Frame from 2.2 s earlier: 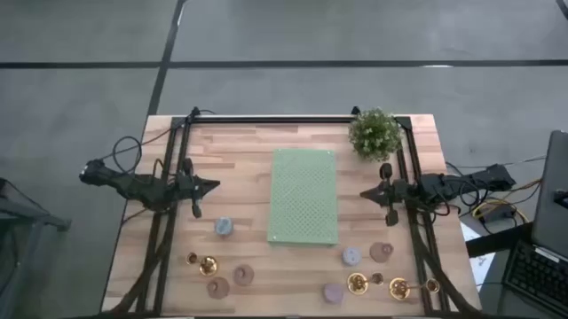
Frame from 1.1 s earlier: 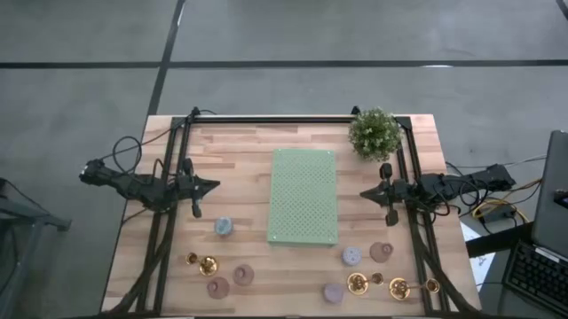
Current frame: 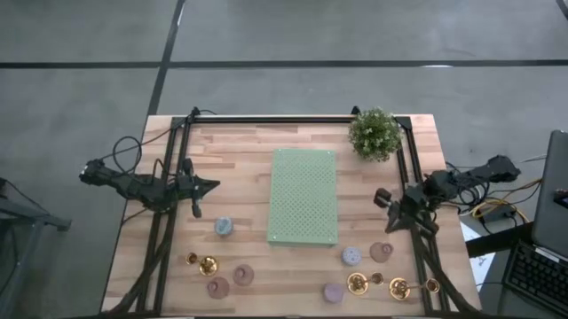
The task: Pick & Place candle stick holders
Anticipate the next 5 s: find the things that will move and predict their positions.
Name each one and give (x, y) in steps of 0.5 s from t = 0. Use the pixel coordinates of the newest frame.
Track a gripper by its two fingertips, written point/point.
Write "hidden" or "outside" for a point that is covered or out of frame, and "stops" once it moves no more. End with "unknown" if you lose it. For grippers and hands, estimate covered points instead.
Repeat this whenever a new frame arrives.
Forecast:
tall gold candlestick holder: (365, 283) (365, 283) (365, 283) (365, 283) (365, 283) (365, 283) (366, 283) (363, 282) (357, 280) (355, 273) (354, 245)
robot's right gripper: (388, 235)/(386, 234) (393, 262)/(383, 256) (385, 271)/(374, 263) (376, 278)/(365, 269) (376, 289)/(365, 281) (373, 288)/(368, 284) (371, 286)/(370, 285) (371, 287)/(370, 287) (360, 282)/(359, 281) (361, 278)/(360, 277) (356, 238)/(356, 237)

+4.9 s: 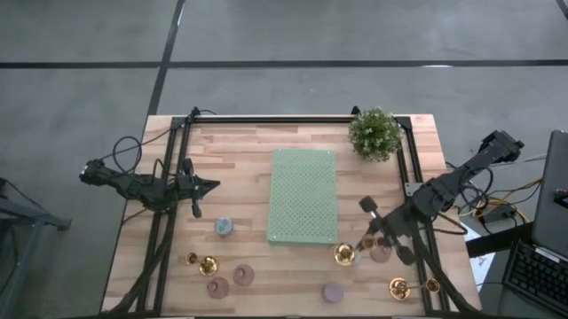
tall gold candlestick holder: (353, 250) (355, 224) (350, 192) (344, 162) (338, 149) (331, 144) stops
robot's right gripper: (357, 246)/(356, 245) (359, 218)/(359, 217) (353, 182)/(353, 181) (346, 150)/(346, 149) (335, 139)/(335, 138) (330, 135)/(330, 134) (331, 137)/(331, 136) (332, 135)/(332, 135) (331, 135)/(331, 135) stops

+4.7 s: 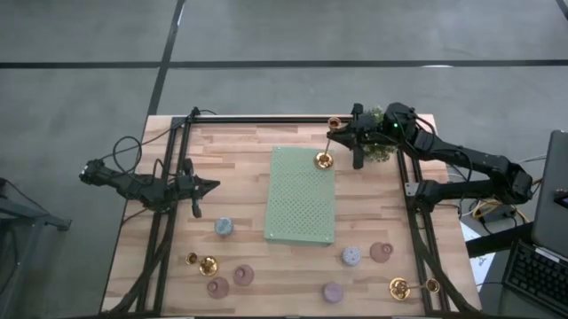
robot's right gripper: (326, 135)/(326, 134) (327, 136)/(327, 134) (330, 137)/(330, 130) (344, 155)/(341, 143) (376, 183)/(369, 171) (418, 217)/(405, 207) (421, 226)/(409, 219) (417, 226)/(405, 219) (410, 226)/(397, 219) (402, 245)/(390, 242) (404, 260)/(396, 259)

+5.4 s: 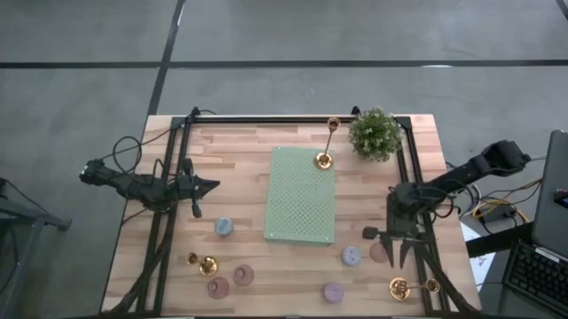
medium gold candlestick holder: (413, 287) (413, 287) (413, 287) (413, 287) (412, 288) (411, 289) (408, 290) (403, 292) (392, 290) (378, 278) (362, 258)
robot's right gripper: (400, 269)/(393, 268) (408, 278)/(403, 278) (416, 281)/(412, 282) (423, 285)/(419, 286) (422, 290)/(417, 291) (421, 293)/(419, 293) (416, 293)/(416, 293) (408, 293)/(408, 293) (393, 286)/(393, 286) (382, 271)/(382, 271) (368, 252)/(368, 251)

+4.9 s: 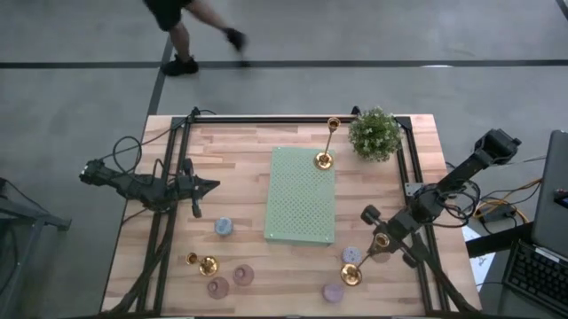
medium gold candlestick holder: (364, 261) (352, 245) (350, 223) (341, 195) (335, 178) (331, 172) stops
robot's right gripper: (369, 252)/(368, 252) (356, 240)/(355, 240) (353, 214)/(353, 214) (344, 184)/(344, 183) (335, 166)/(335, 165) (328, 165)/(328, 165) stops

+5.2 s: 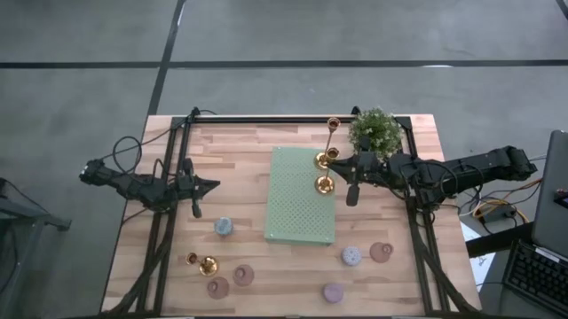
robot's left gripper: (220, 183)/(220, 183) (220, 183)/(220, 183) (220, 183)/(220, 183) (220, 183)/(220, 183) (220, 183)/(220, 183) (220, 183)/(220, 183) (220, 183)/(220, 183) (219, 182)/(220, 183) (221, 194)/(221, 195) (200, 234)/(199, 235) (190, 247)/(189, 248)
robot's right gripper: (327, 164)/(327, 163) (326, 168)/(328, 161) (327, 176)/(330, 165) (335, 188)/(337, 176) (350, 224)/(348, 212) (361, 242)/(356, 230) (366, 249)/(360, 237) (366, 249)/(360, 237) (366, 249)/(360, 237) (365, 249)/(360, 237) (360, 249)/(355, 237)

